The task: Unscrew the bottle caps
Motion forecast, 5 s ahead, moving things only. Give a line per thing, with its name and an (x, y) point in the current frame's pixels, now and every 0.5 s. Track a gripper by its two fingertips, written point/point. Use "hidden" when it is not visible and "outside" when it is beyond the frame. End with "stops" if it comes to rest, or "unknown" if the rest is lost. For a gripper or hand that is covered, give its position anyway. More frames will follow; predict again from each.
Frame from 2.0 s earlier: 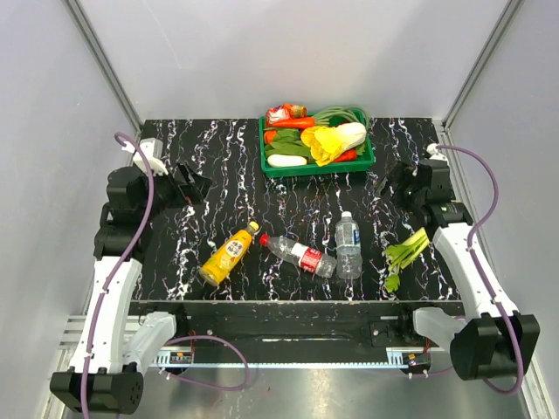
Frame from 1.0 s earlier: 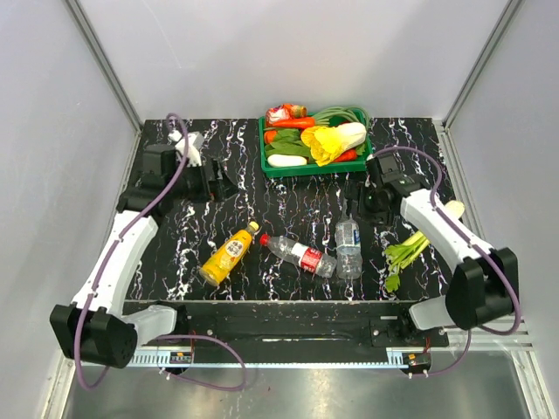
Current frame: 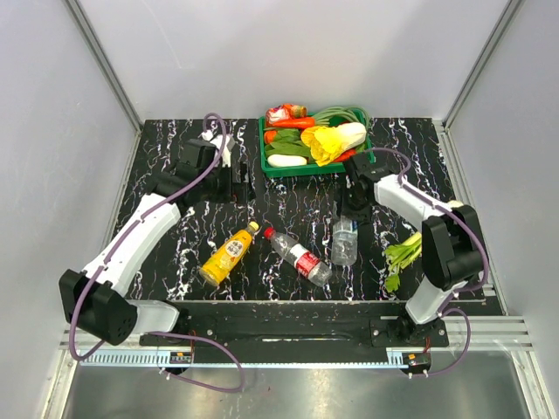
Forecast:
clear water bottle with blue-white label: (346, 236) (339, 199) (336, 186) (337, 186) (336, 184) (310, 188) (288, 200) (289, 202) (293, 201) (298, 200) (301, 202)
white and blue bottle cap: hidden hidden hidden hidden (353, 152) (324, 153) (299, 171) (298, 176) hidden hidden hidden
clear bottle with red label and red cap: (299, 258) (302, 255) (309, 250) (320, 241) (326, 237) (332, 232) (341, 224) (350, 217) (359, 208) (369, 200) (376, 193)
robot's left gripper: (227, 195)/(255, 197) (248, 178)/(272, 181) (306, 190)/(327, 196) (328, 201)/(345, 207) (326, 201)/(339, 207) (295, 208)/(310, 215) (265, 227)/(281, 235) (264, 224)/(282, 235) (270, 222)/(287, 234) stops
robot's right gripper: (334, 223)/(354, 226) (330, 168)/(349, 173) (328, 163)/(347, 170) (329, 161)/(347, 169) (326, 160)/(353, 170) (330, 158)/(356, 168) (314, 159)/(338, 168) (300, 167)/(320, 179) (301, 168)/(315, 178) (305, 170)/(311, 174) (307, 172)/(314, 176)

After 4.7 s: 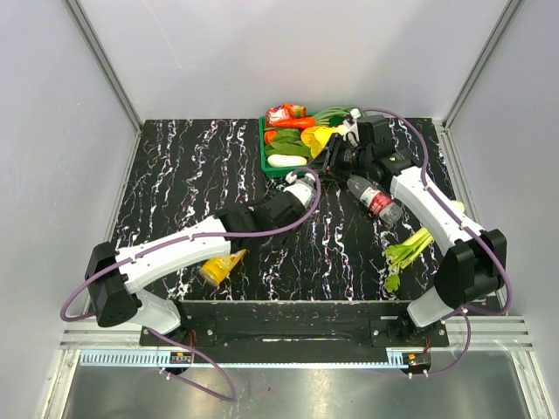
clear water bottle with blue-white label: (299, 200) (303, 203) (306, 206) (308, 213) (315, 221) (317, 226) (315, 227) (310, 212) (305, 198) (300, 193) (299, 191)
white and blue bottle cap: hidden hidden (320, 177) (323, 177) (329, 179) (333, 183) (335, 187) (327, 178) (324, 171) stops
clear bottle with red label and red cap: (373, 197) (378, 191) (382, 186) stops
robot's left gripper: (269, 223)/(287, 235) (274, 224)/(291, 236) (280, 226)/(297, 238) (294, 230)/(306, 242) (314, 240)/(316, 254) (316, 246)/(316, 261) (306, 246)/(311, 261) (287, 230)/(301, 244) (280, 217)/(297, 231) (276, 212)/(293, 226) (274, 212)/(291, 226)
robot's right gripper: (305, 170)/(312, 174) (309, 171)/(316, 175) (313, 171)/(319, 174) (314, 167)/(320, 168) (323, 170)/(326, 166) (322, 176)/(328, 165) (321, 164)/(337, 154) (316, 161)/(335, 160) (315, 157)/(336, 164) (314, 159)/(334, 168) (318, 163)/(325, 168)

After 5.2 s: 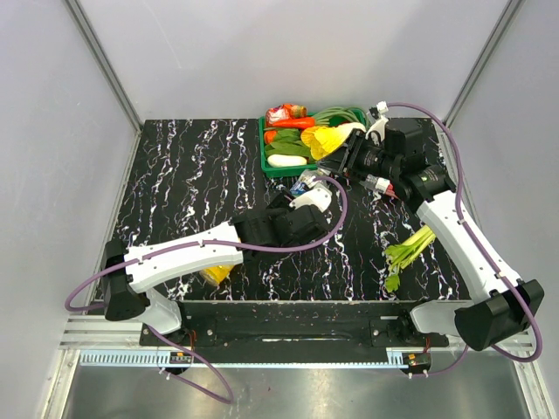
clear water bottle with blue-white label: (299, 191) (301, 196) (309, 205) (312, 213) (312, 219) (313, 223) (309, 219) (305, 208) (299, 198) (296, 197) (295, 196)
robot's left gripper: (274, 212)/(291, 226) (276, 217)/(293, 231) (284, 227)/(301, 240) (297, 234)/(309, 246) (307, 238)/(313, 251) (307, 241)/(313, 254) (297, 239)/(307, 252) (282, 230)/(298, 242) (272, 223)/(290, 236) stops
robot's right gripper: (319, 163)/(325, 167) (320, 170)/(327, 173) (321, 175)/(328, 179) (318, 173)/(324, 174) (319, 174)/(322, 171) (315, 177)/(324, 166) (317, 155)/(333, 153) (314, 158)/(334, 164) (307, 166)/(326, 175) (310, 171)/(319, 176) (312, 173)/(318, 176)

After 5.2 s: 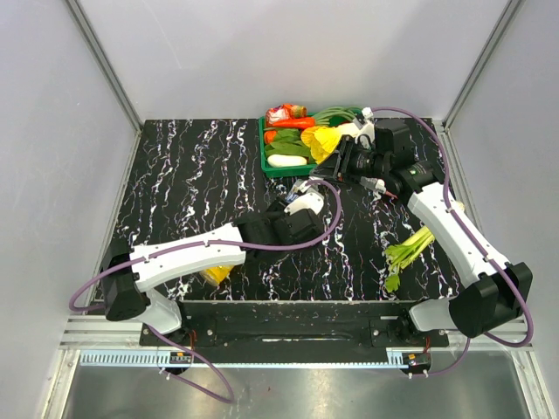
clear water bottle with blue-white label: (294, 196) (297, 200) (304, 214) (308, 226) (310, 232) (307, 232) (301, 215) (294, 198) (290, 193) (291, 195) (298, 201)
white and blue bottle cap: (316, 177) (316, 179) (316, 184) (321, 189) (323, 193) (323, 197) (316, 183) (310, 170) (311, 170) (313, 174) hidden
robot's left gripper: (269, 221)/(287, 234) (274, 226)/(292, 238) (282, 231)/(297, 245) (296, 239)/(306, 256) (299, 241)/(307, 260) (291, 248)/(301, 265) (280, 230)/(295, 245) (264, 214)/(282, 227) (264, 213)/(282, 227) (264, 214)/(281, 228) (270, 220)/(287, 234)
robot's right gripper: (312, 173)/(318, 176) (313, 176)/(319, 178) (311, 178)/(315, 178) (318, 189)/(320, 183) (319, 195)/(321, 181) (325, 173)/(342, 155) (322, 161)/(343, 159) (314, 163)/(332, 168) (308, 167)/(319, 172) (309, 169)/(315, 172) (309, 172)/(315, 173)

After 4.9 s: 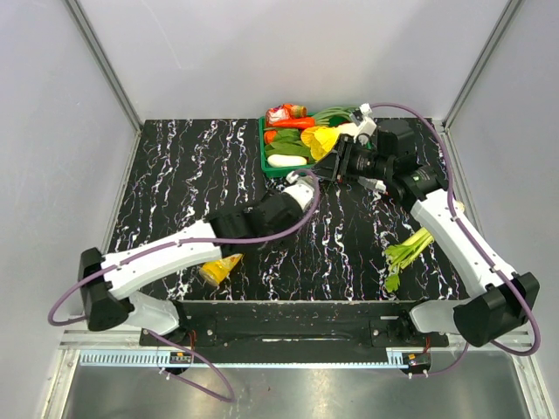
clear water bottle with blue-white label: (298, 199) (300, 213) (308, 224) (306, 221) (302, 217) (301, 205) (299, 192) (301, 190) (306, 199) (310, 213) (311, 225)
white and blue bottle cap: hidden (313, 178) (319, 183) (317, 184) (314, 185) hidden hidden hidden (321, 175) (321, 179) (327, 176)
robot's left gripper: (269, 219)/(286, 232) (281, 229)/(295, 245) (298, 235)/(307, 253) (295, 241)/(305, 259) (282, 233)/(296, 248) (274, 212)/(291, 227) (275, 206)/(291, 221) (273, 204)/(290, 219) (277, 209)/(294, 224) (291, 224)/(304, 241) (296, 238)/(305, 256)
robot's right gripper: (309, 171)/(315, 173) (309, 178)/(313, 175) (313, 188)/(313, 180) (316, 190)/(321, 164) (319, 155)/(337, 145) (316, 151)/(338, 155) (317, 156)/(330, 159) (319, 157)/(326, 159) (318, 161)/(325, 162) (317, 173)/(322, 169) (325, 180)/(328, 170)

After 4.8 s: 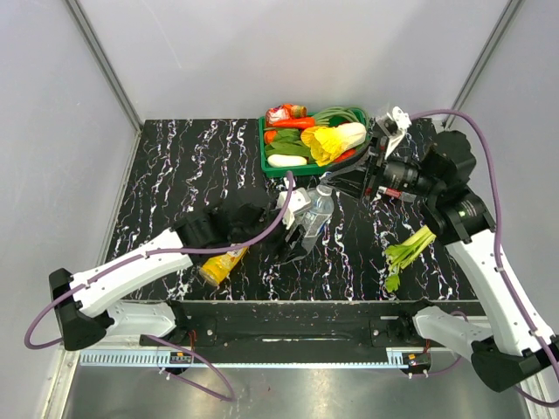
clear water bottle with blue-white label: (312, 223) (310, 228) (288, 215) (265, 203) (257, 205) (260, 208) (266, 208) (279, 213) (288, 218) stops
white and blue bottle cap: (326, 179) (329, 171) (323, 183) (318, 194) (311, 205) (311, 211) stops
robot's left gripper: (297, 232)/(307, 251) (294, 239)/(304, 257) (275, 230)/(289, 241) (258, 224)/(274, 228) (247, 227)/(263, 229) (250, 231)/(265, 234) (253, 230)/(268, 233) (272, 236)/(284, 244) (281, 233)/(290, 244) (282, 234)/(291, 244) (279, 230)/(292, 245)
robot's right gripper: (322, 178)/(325, 171) (325, 172)/(329, 164) (325, 173)/(331, 169) (315, 189)/(322, 188) (306, 201)/(312, 201) (305, 205)/(318, 207) (302, 198)/(325, 201) (292, 179)/(307, 179) (292, 180)/(298, 179) stops

